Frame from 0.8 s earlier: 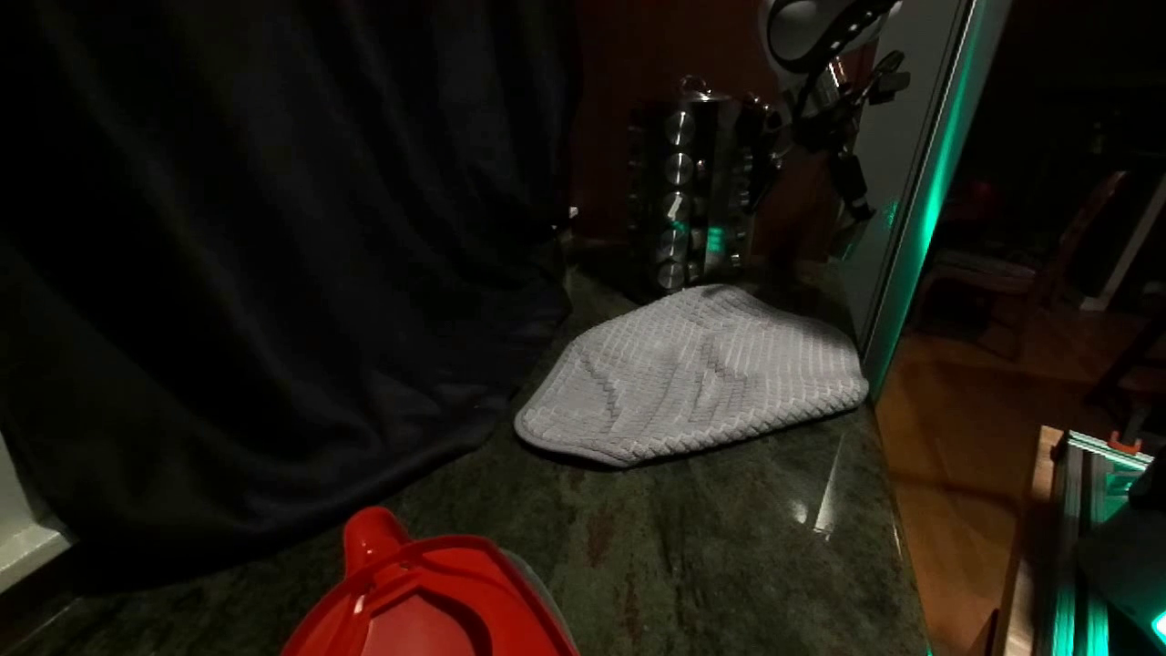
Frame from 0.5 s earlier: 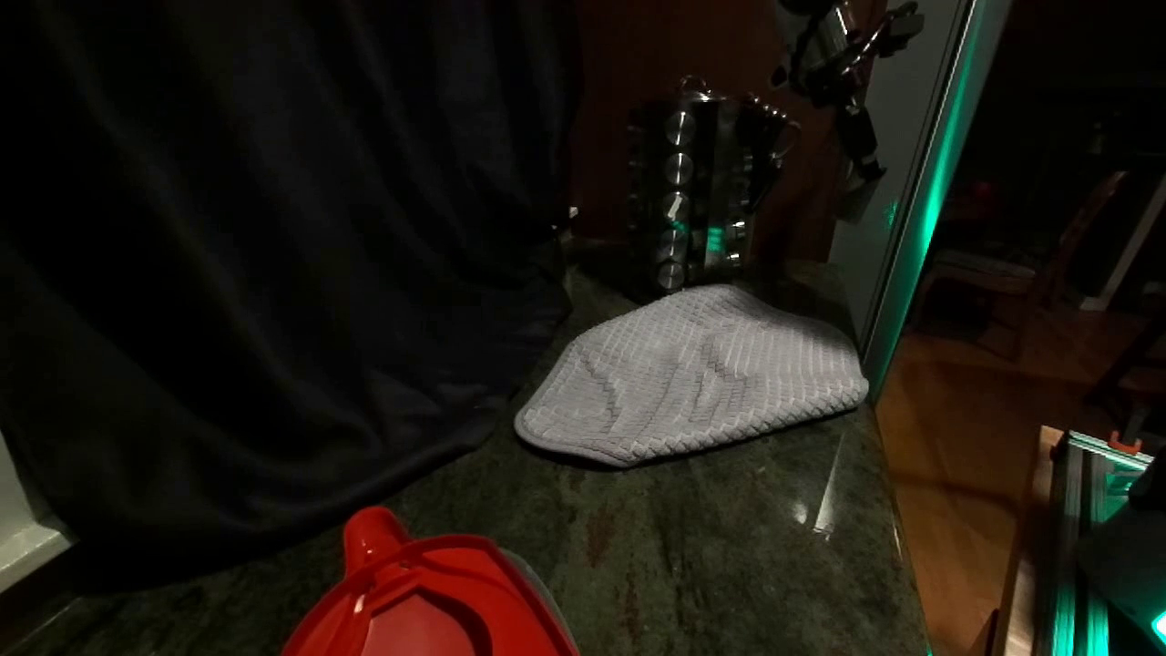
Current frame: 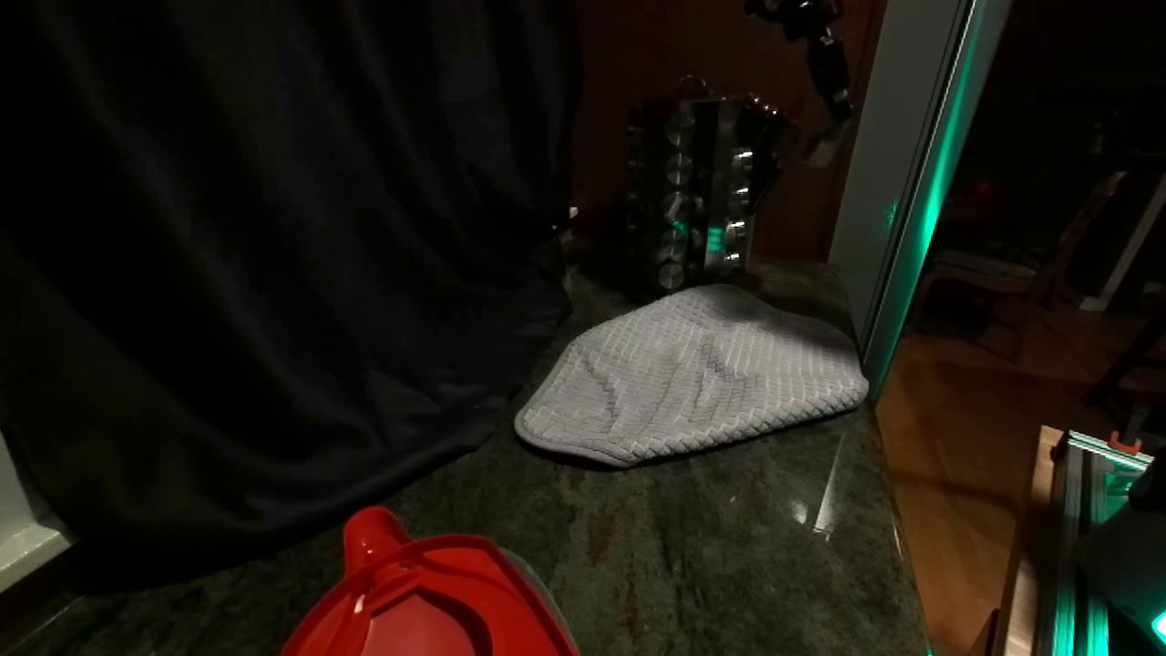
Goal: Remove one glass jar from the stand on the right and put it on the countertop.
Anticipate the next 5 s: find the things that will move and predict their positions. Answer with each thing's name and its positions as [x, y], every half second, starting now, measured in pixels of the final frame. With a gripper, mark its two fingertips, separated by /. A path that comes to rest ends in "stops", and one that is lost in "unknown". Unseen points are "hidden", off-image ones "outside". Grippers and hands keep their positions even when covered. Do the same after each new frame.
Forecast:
small glass spice jar: [827, 140] [796, 120] [782, 107] [770, 94] [771, 86] [784, 95] [802, 114] [821, 132] [834, 145] [831, 174] [830, 211]
gripper: [840, 117]/[846, 118] [810, 93]/[814, 93] [791, 81]/[792, 79] [772, 79]/[771, 76] [766, 73]/[765, 70] [789, 69]/[794, 67] [781, 70]/[790, 72] [808, 98]/[822, 99] [838, 126]/[855, 126] [829, 148]/[843, 152] [835, 194]/[846, 200]

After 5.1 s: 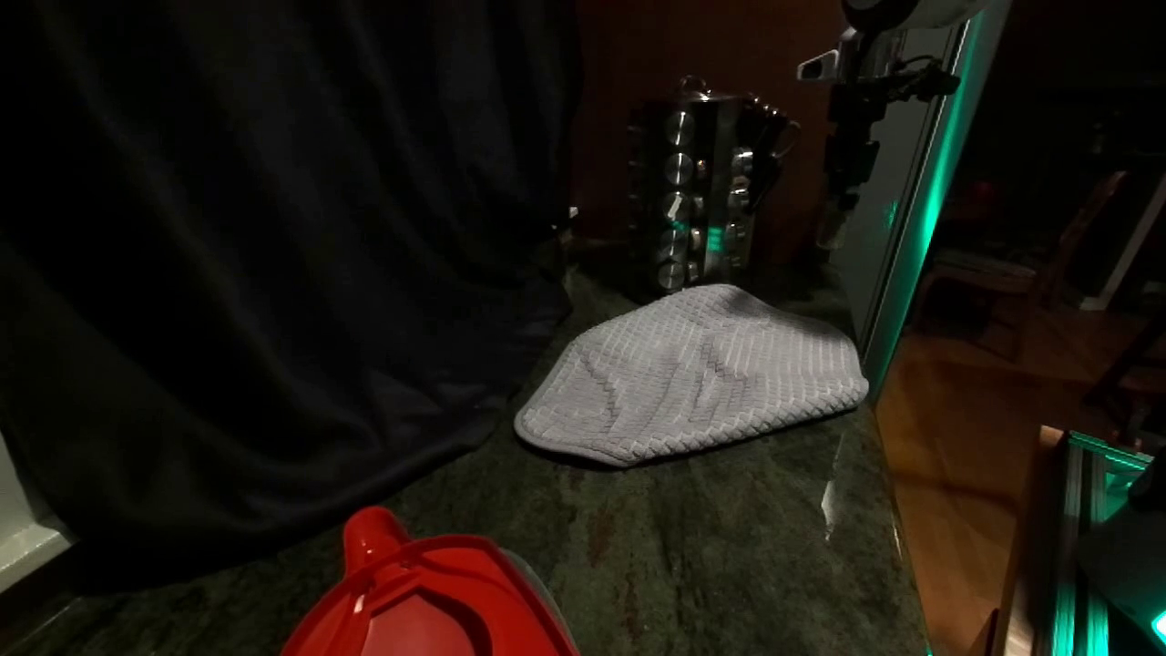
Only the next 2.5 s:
small glass spice jar: [831, 220] [822, 250] [821, 268] [820, 281] stops
gripper: [834, 203]/[845, 210] [820, 232]/[828, 241] [817, 256]/[824, 266] [813, 255]/[822, 269] [828, 218]/[837, 233] [852, 140]/[856, 155]

